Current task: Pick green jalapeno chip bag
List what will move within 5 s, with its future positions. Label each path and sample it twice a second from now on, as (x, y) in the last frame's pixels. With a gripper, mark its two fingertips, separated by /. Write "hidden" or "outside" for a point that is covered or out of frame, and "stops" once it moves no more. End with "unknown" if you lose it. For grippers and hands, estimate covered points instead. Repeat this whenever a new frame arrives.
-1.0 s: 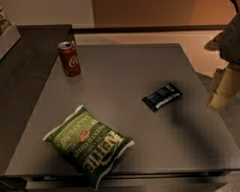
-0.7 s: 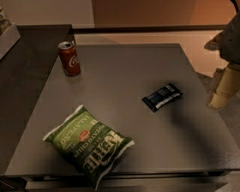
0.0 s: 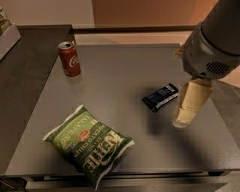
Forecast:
green jalapeno chip bag: (89, 143) (89, 143) (89, 143) (89, 143) (89, 143) (89, 143) (89, 143) (87, 141) (86, 134) (82, 118) (80, 97)
robot gripper: (180, 125)/(174, 55) (153, 136)/(152, 66) (128, 145)/(131, 76) (108, 157)/(114, 88) (94, 169)/(101, 101) (85, 174)/(92, 112) (80, 173)/(86, 118) (82, 160)/(85, 130) (83, 145)/(84, 135) (80, 128)/(81, 120) (78, 108)/(79, 100)

